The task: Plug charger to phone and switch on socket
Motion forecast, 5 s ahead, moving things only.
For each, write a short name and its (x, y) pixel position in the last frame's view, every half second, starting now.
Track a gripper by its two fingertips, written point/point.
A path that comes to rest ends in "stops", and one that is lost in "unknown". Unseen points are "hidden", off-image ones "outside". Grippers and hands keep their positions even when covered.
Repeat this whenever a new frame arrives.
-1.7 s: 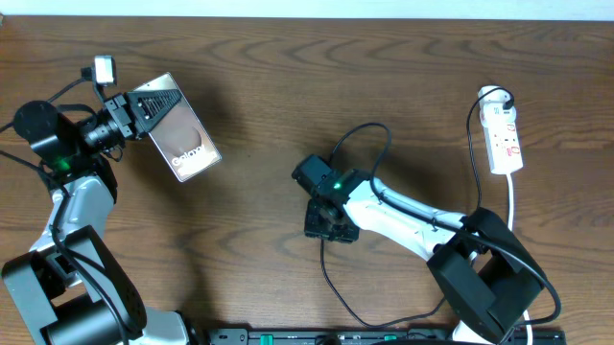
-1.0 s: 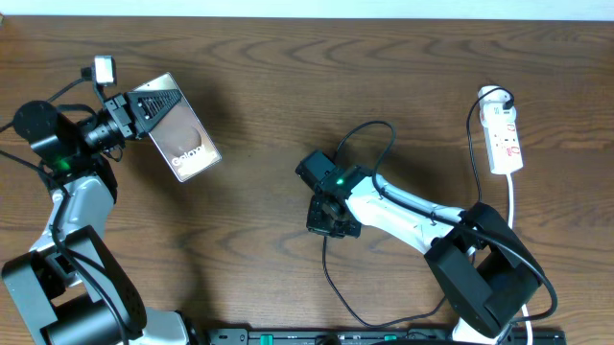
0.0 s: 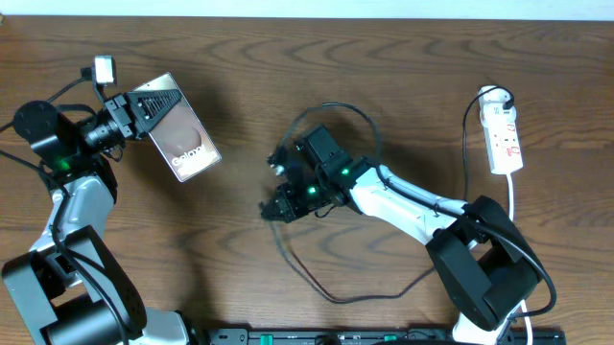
Galaxy smartphone: (178, 127) (178, 127) (178, 127) (178, 127) (178, 127) (178, 127) (178, 127) (178, 127) (178, 127) (186, 128) (204, 130)
black charging cable: (407, 288) (421, 297) (435, 306) (449, 314) (449, 314) (449, 314) (449, 314) (449, 314) (425, 303) (388, 284) (385, 279)
robot's left gripper: (179, 95)/(179, 95) (179, 95)/(179, 95) (179, 95)/(179, 95) (179, 95)/(179, 95) (179, 95)/(179, 95) (179, 95)/(179, 95) (179, 95)/(179, 95) (179, 95)/(179, 95) (179, 95)/(179, 95) (188, 96)/(188, 96) (215, 99)/(215, 99)
robot's right gripper: (264, 216)/(264, 216) (251, 232)/(251, 232) (293, 234)/(293, 234) (347, 235)/(347, 235) (341, 230)/(355, 229) (347, 230)/(347, 230) (350, 235)/(350, 235) (349, 243)/(349, 243) (306, 224)/(306, 224) (248, 209)/(248, 209) (248, 209)/(248, 209)

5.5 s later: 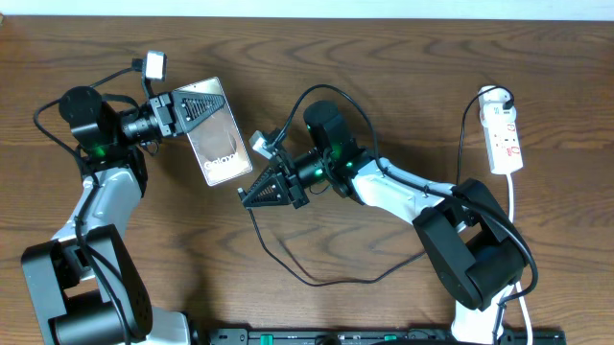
robot's right gripper: (245, 202)/(245, 202) (242, 197)/(242, 197) (241, 194)/(241, 194) (240, 193)/(240, 193) (240, 193)/(240, 193) (240, 193)/(240, 193) (240, 193)/(240, 193) (239, 190)/(239, 190) (238, 189)/(238, 189) (243, 185)/(243, 185) (243, 184)/(243, 184)

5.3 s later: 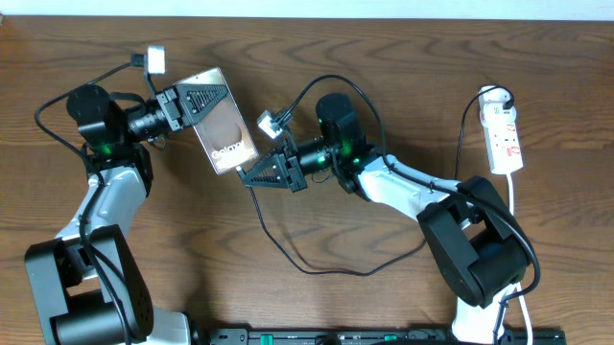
robot's left gripper: (225, 90)/(225, 90) (223, 86)/(223, 86) (211, 84)/(211, 84) (211, 84)/(211, 84) (219, 87)/(220, 87) (220, 87)/(220, 87) (222, 87)/(222, 87) (222, 87)/(222, 87) (227, 87)/(227, 87) (227, 87)/(227, 87) (235, 88)/(235, 88)
robot's right gripper: (245, 179)/(245, 179) (245, 176)/(245, 176) (251, 168)/(251, 168) (247, 172)/(247, 172) stops

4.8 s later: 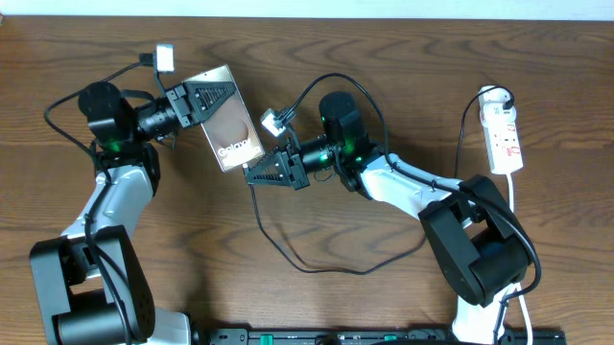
Galaxy smartphone: (224, 118) (226, 119) (226, 122) (226, 123) (214, 121) (202, 122) (199, 123) stops
black charging cable: (374, 268) (374, 267) (375, 268) (375, 268) (384, 272) (421, 289) (433, 295) stops
robot's left gripper: (234, 88)/(234, 88) (235, 88)/(235, 88) (238, 94)/(238, 94) (238, 93)/(238, 93) (224, 91)/(224, 91) (206, 92)/(206, 92) stops
robot's right gripper: (247, 176)/(247, 176) (247, 176)/(247, 176) (249, 179)/(249, 179) (249, 179)/(249, 179) (259, 178)/(259, 178) (326, 186)/(326, 186) (361, 172)/(364, 172) (341, 174)/(379, 177) (331, 179)/(367, 186) (335, 178)/(364, 185) (350, 179)/(353, 180)

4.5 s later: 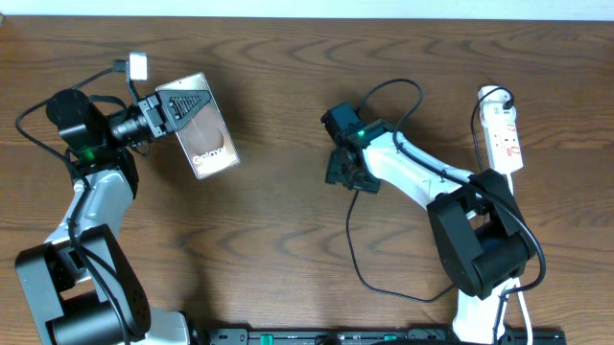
black charging cable: (437, 297) (437, 297) (437, 297) (436, 298) (436, 298) (436, 298) (436, 298) (431, 296) (427, 293) (422, 291) (411, 287)
robot's right gripper: (336, 178)/(363, 184) (350, 179)/(353, 179) (346, 180)/(352, 181) (345, 183)/(345, 183) (344, 182)/(346, 183) (337, 183)/(349, 185) (342, 185)/(348, 186) (345, 186)/(345, 186) (344, 185)/(344, 185) (299, 186)/(299, 186) (270, 198)/(270, 198)

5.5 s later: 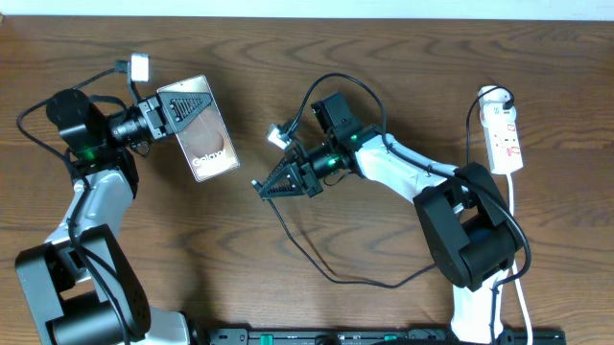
black charging cable: (401, 284) (403, 283) (433, 304) (438, 311) (416, 297) (388, 283) (375, 277) (374, 276) (372, 274) stops
robot's right gripper: (261, 193)/(261, 193) (260, 188)/(260, 188) (323, 202)/(323, 202) (331, 219)/(331, 219) (291, 205)/(291, 205) (243, 193)/(243, 193) (240, 193)/(240, 193) (237, 194)/(237, 194) (236, 192)/(236, 192) (235, 190)/(235, 190) (236, 186)/(236, 186)

